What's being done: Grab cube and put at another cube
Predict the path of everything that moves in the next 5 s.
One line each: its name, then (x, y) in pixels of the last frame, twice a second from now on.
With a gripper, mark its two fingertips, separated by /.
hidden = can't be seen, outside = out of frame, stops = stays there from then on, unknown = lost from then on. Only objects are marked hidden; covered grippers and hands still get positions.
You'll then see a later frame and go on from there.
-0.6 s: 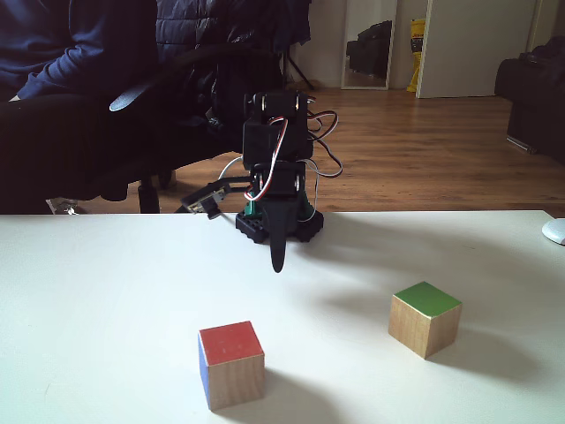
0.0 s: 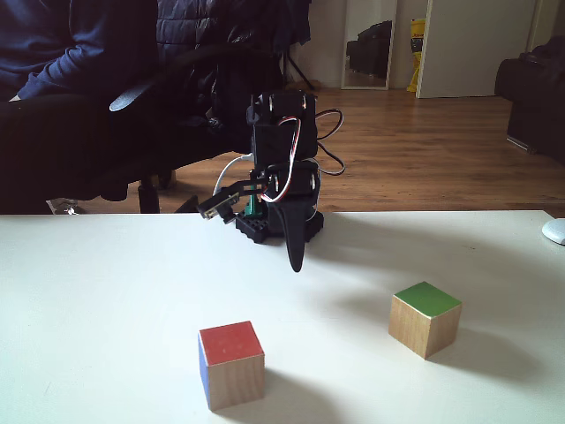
green-topped wooden cube: (425, 319) (425, 319) (425, 319) (425, 319) (425, 319) (425, 319) (424, 318) (424, 316) (357, 290) (260, 261) (237, 284)
gripper: (298, 270)/(298, 270) (315, 250)/(315, 250) (354, 243)/(370, 241) (375, 249)/(425, 258) (396, 270)/(450, 295) (398, 290)/(451, 323) (400, 310)/(448, 346) (407, 312)/(439, 334) (363, 276)/(385, 287) (244, 264)/(243, 271) (231, 292)/(227, 304)

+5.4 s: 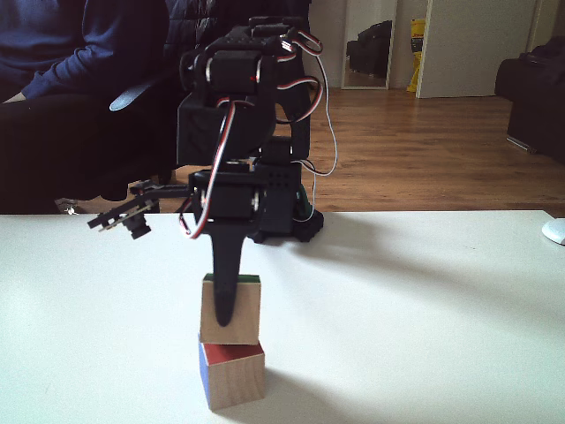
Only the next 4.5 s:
green-topped wooden cube: (231, 309) (229, 314) (227, 319) (225, 323) stops
gripper: (228, 310)/(223, 328) (241, 309)/(238, 330) (226, 309)/(219, 331) (222, 302)/(214, 348) (254, 238)/(257, 253) (294, 257)/(295, 255) (304, 274)/(304, 274) (303, 273)/(303, 273) stops

